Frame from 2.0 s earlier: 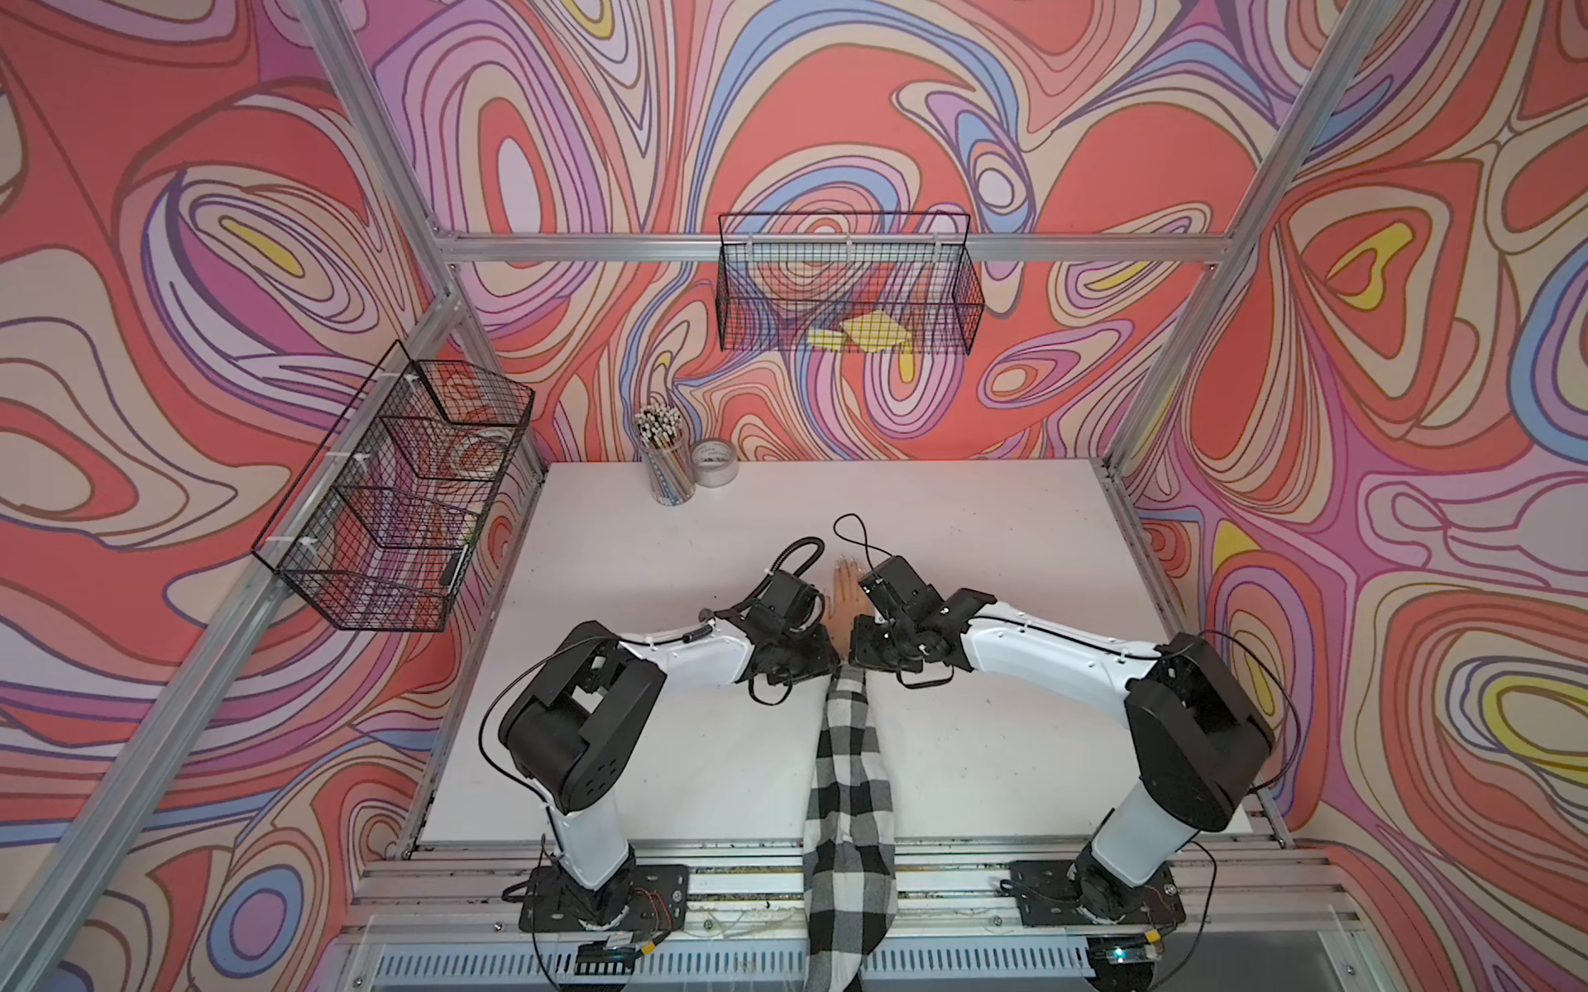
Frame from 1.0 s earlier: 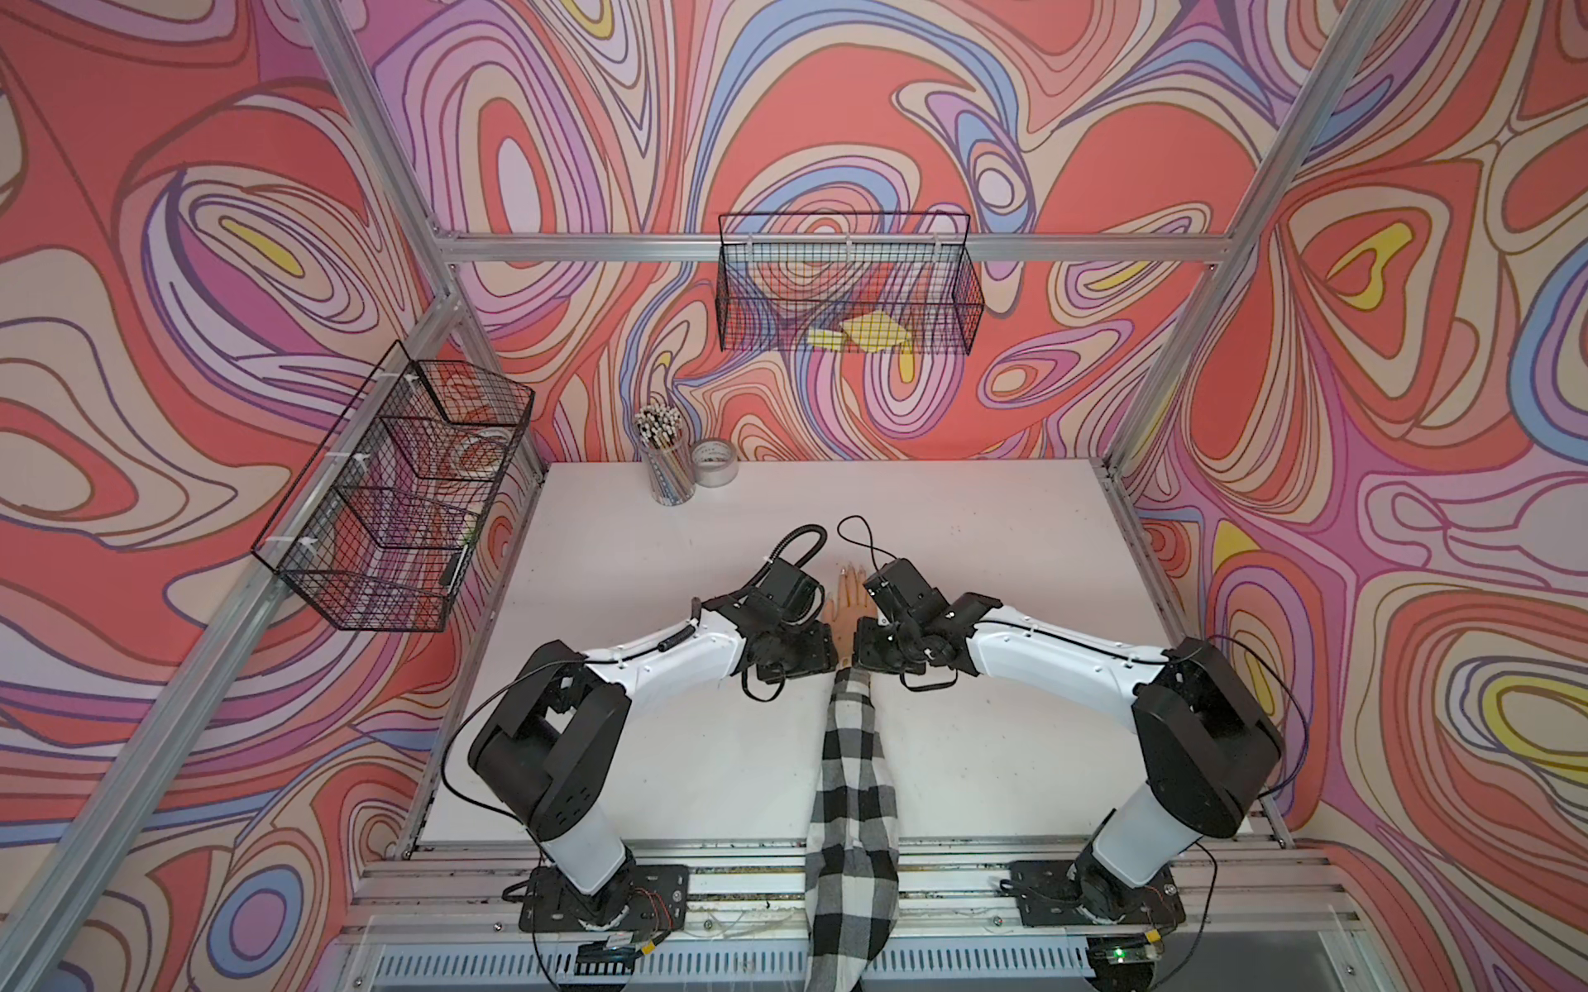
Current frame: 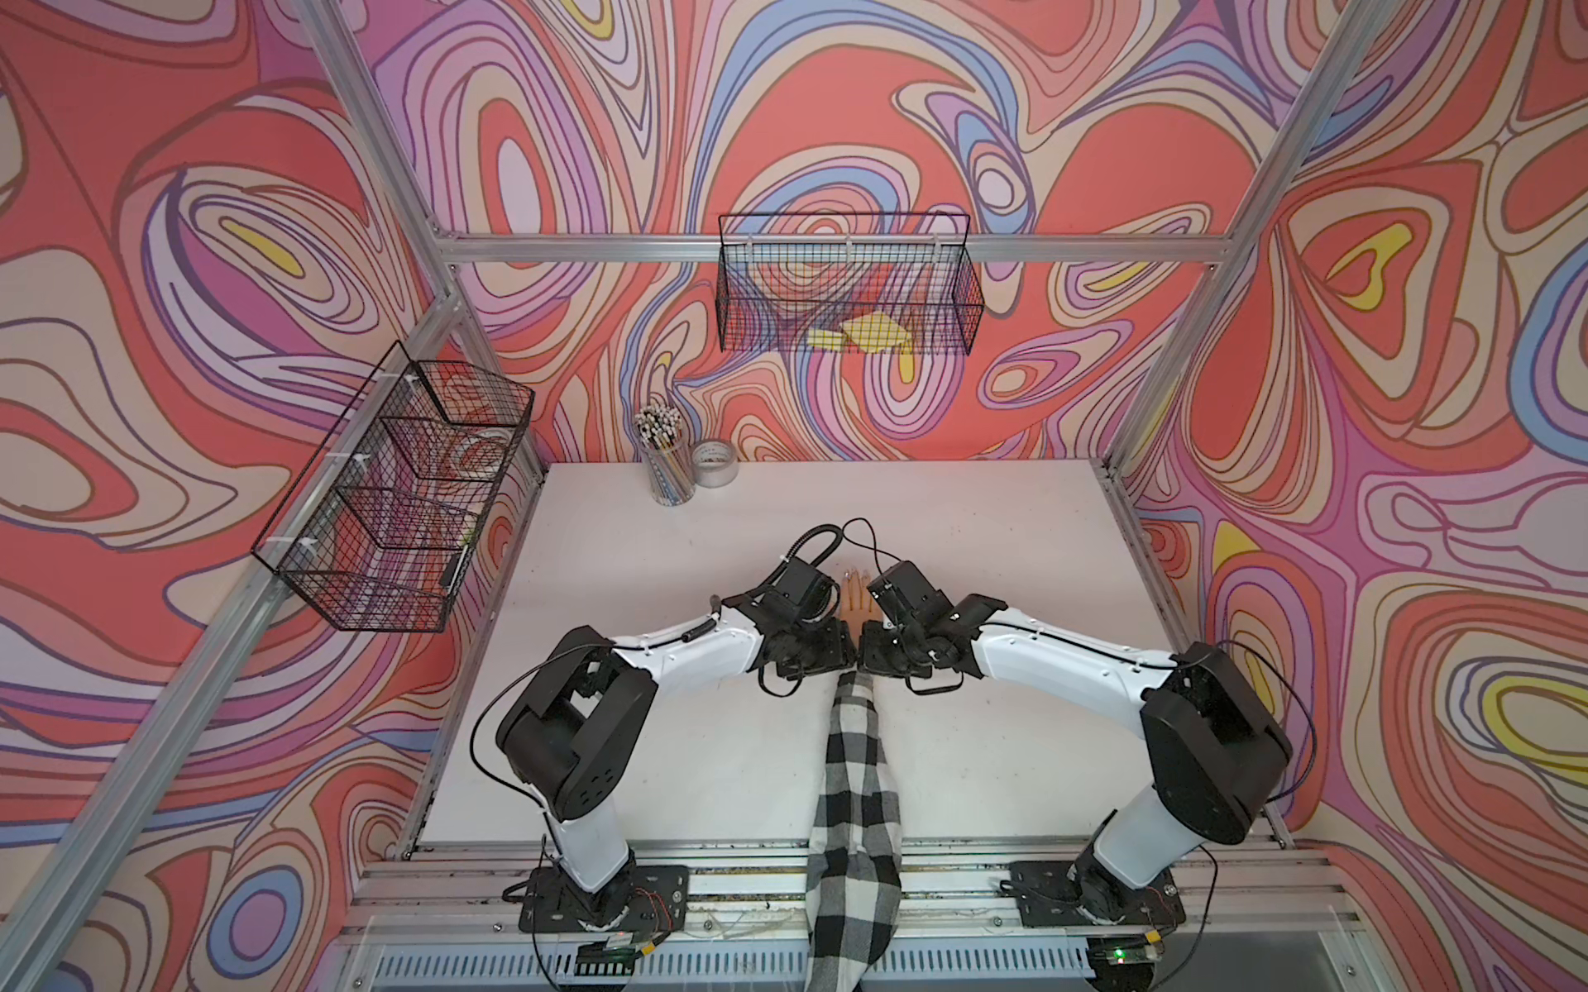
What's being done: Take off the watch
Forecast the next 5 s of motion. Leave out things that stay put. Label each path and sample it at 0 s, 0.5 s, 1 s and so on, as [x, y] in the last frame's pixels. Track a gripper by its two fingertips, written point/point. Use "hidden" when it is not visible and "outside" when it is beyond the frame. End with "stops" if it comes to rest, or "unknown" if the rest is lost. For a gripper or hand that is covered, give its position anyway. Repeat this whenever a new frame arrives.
robot's left gripper: [824, 665]/[857, 656] [816, 669]/[847, 663] [816, 669]/[847, 663] [823, 661]/[853, 655] [835, 650]/[865, 644] [853, 652]/[884, 648] [862, 658]/[894, 657] [854, 663]/[887, 663] [848, 664]/[880, 664] stops
robot's right gripper: [864, 659]/[865, 659] [867, 659]/[870, 660] [877, 659]/[883, 660] [885, 660]/[887, 660] [906, 667]/[907, 667] [909, 673]/[911, 673] [909, 675]/[911, 675] [909, 676]/[910, 676] [903, 662]/[912, 664] [911, 661]/[922, 667] [882, 661]/[890, 669]

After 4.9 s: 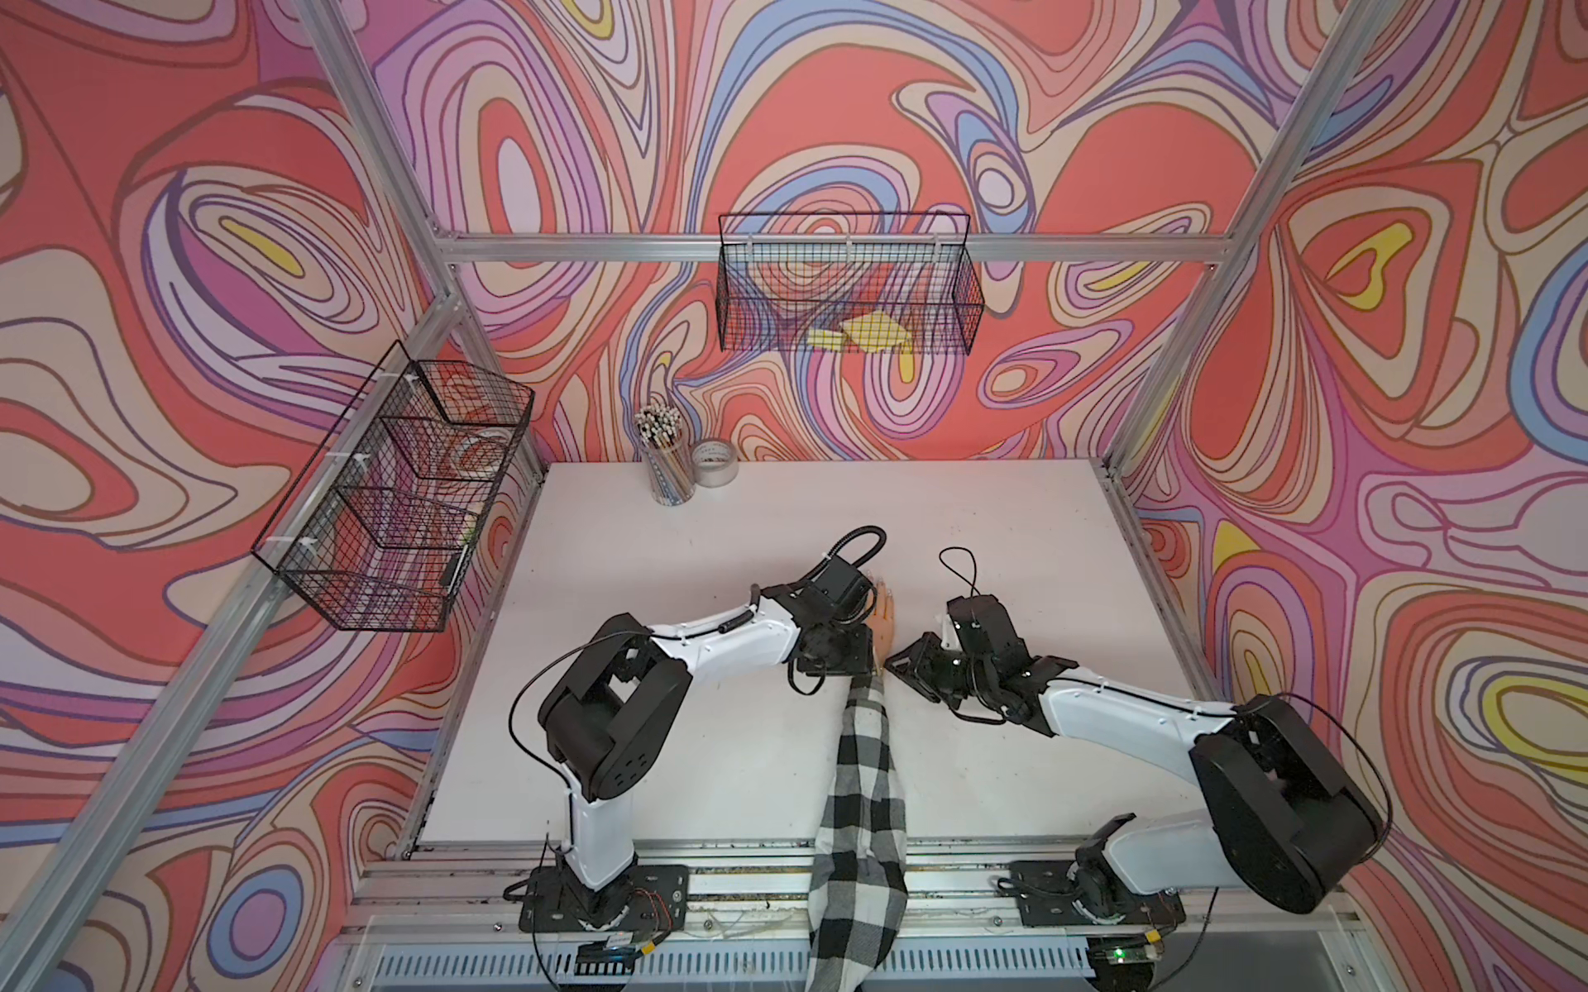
robot's left gripper: [840, 665]/[871, 664] [840, 665]/[871, 664] [837, 664]/[869, 663] [831, 662]/[862, 660] [830, 662]/[862, 661] [830, 662]/[862, 661] [830, 662]/[862, 661] [829, 662]/[861, 660] [819, 655]/[855, 653] [810, 648]/[847, 645] [783, 630]/[824, 624]
robot's right gripper: [886, 663]/[894, 671] [878, 664]/[886, 673] [874, 666]/[879, 672] [865, 659]/[866, 662] [865, 659]/[869, 665] [871, 663]/[876, 670] [867, 667]/[871, 672] [865, 668]/[866, 668] [861, 658]/[862, 659] [857, 648]/[858, 649] [851, 632]/[851, 633]

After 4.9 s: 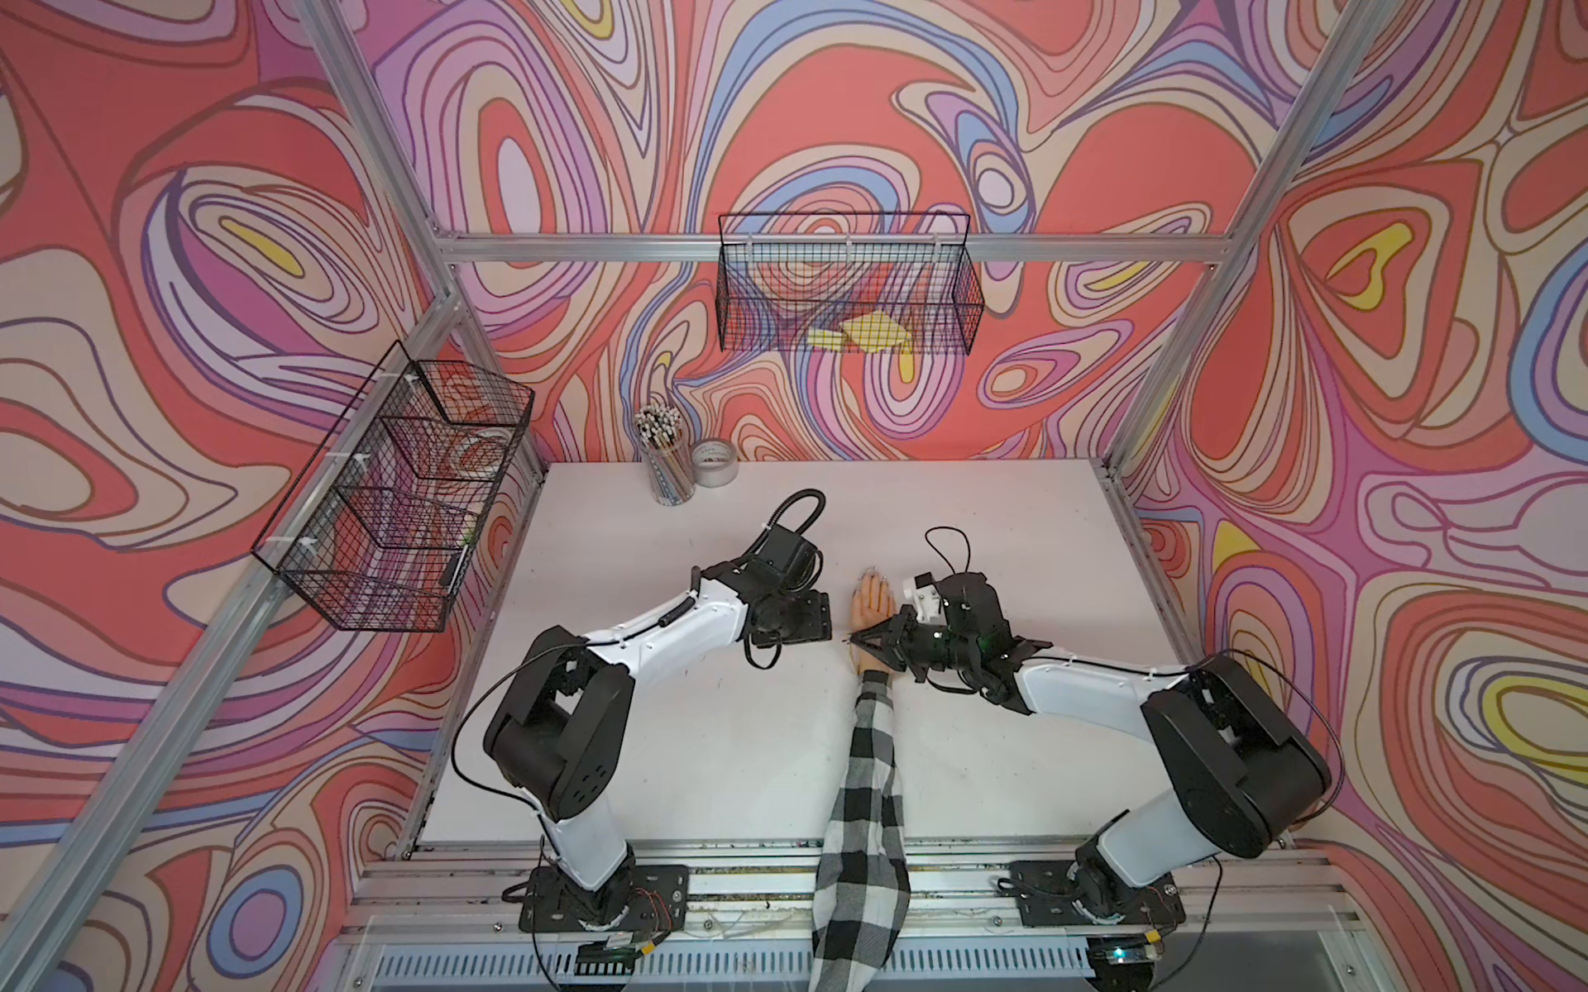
tan wristwatch: [863, 660] [849, 640] [813, 592] [811, 558] [880, 576] [926, 626] [939, 657] [957, 669] [969, 675] stops
robot's left gripper: [790, 632]/[830, 626] [750, 623]/[801, 612] [724, 621]/[780, 605] [722, 626]/[779, 610] [725, 627]/[781, 611] [729, 629]/[784, 612] [732, 629]/[787, 611] [732, 629]/[787, 611] [732, 629]/[787, 611] [719, 598]/[777, 585] [621, 562]/[689, 557]
robot's right gripper: [853, 638]/[854, 639] [842, 604]/[843, 604] [812, 537]/[813, 538] [802, 506]/[803, 507] [918, 537]/[918, 538] [963, 622]/[963, 622] [989, 666]/[989, 667] [1012, 695]/[1013, 696] [1026, 703]/[1042, 726] [1032, 618]/[1069, 672] [1051, 508]/[1107, 542]

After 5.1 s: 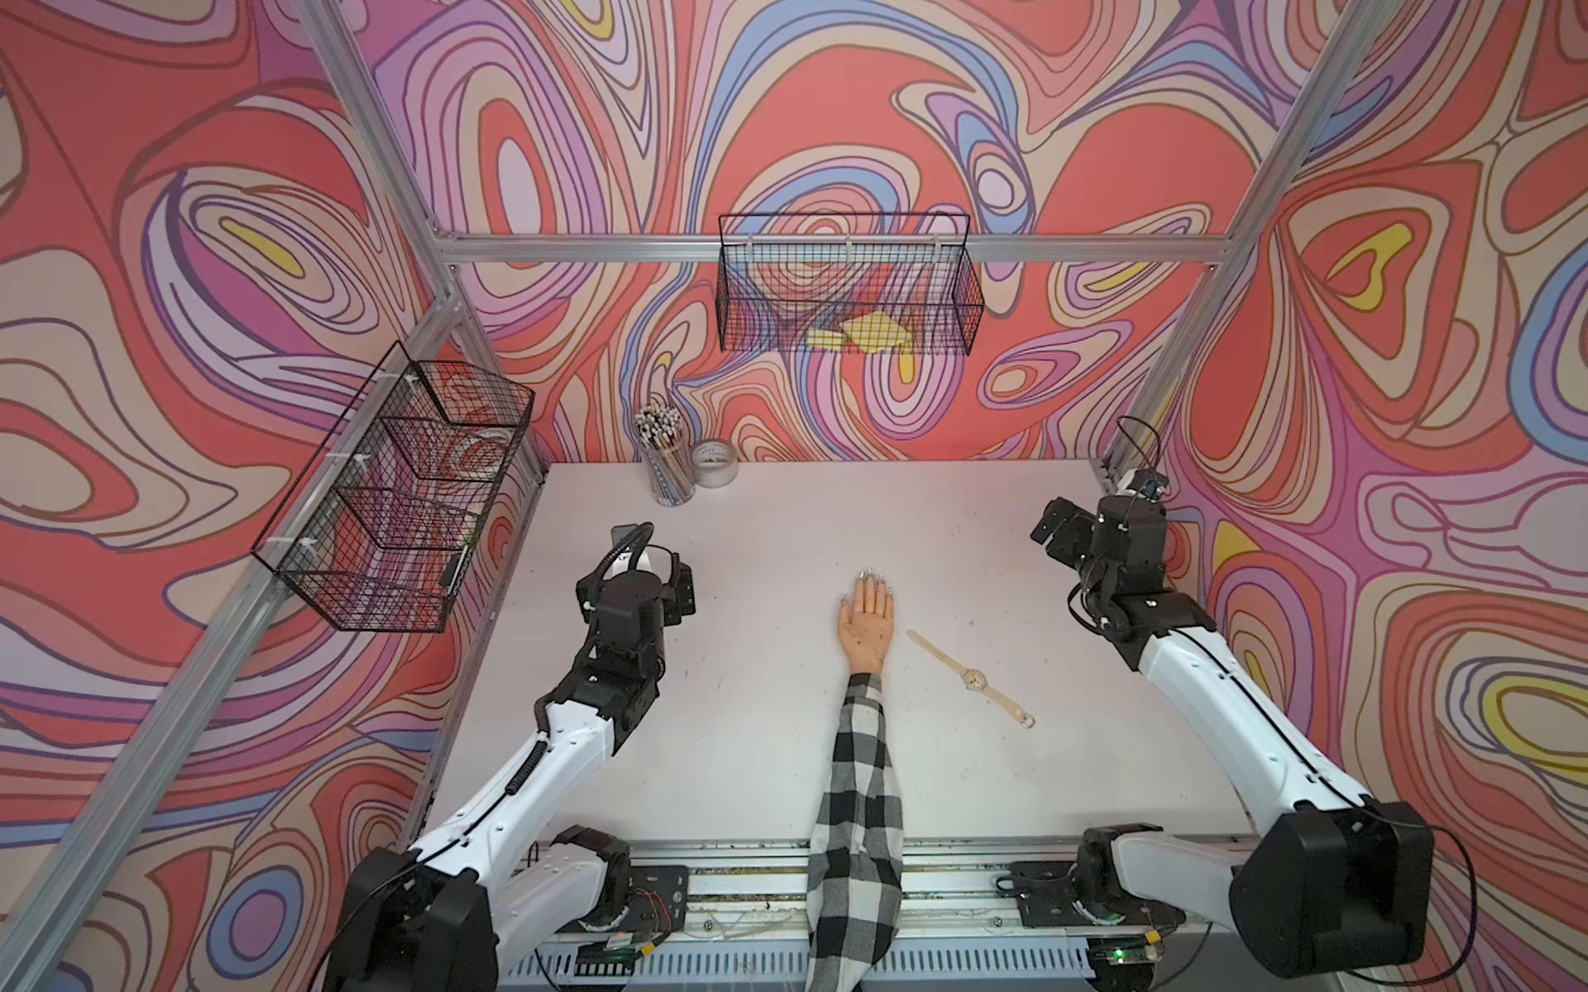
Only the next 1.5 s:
robot's left gripper: [605, 567]/[673, 559] [594, 616]/[657, 610] [608, 606]/[668, 604] [611, 600]/[669, 599]
robot's right gripper: [1051, 505]/[1109, 535] [1024, 573]/[1085, 588] [1005, 567]/[1065, 574] [1009, 573]/[1066, 581]

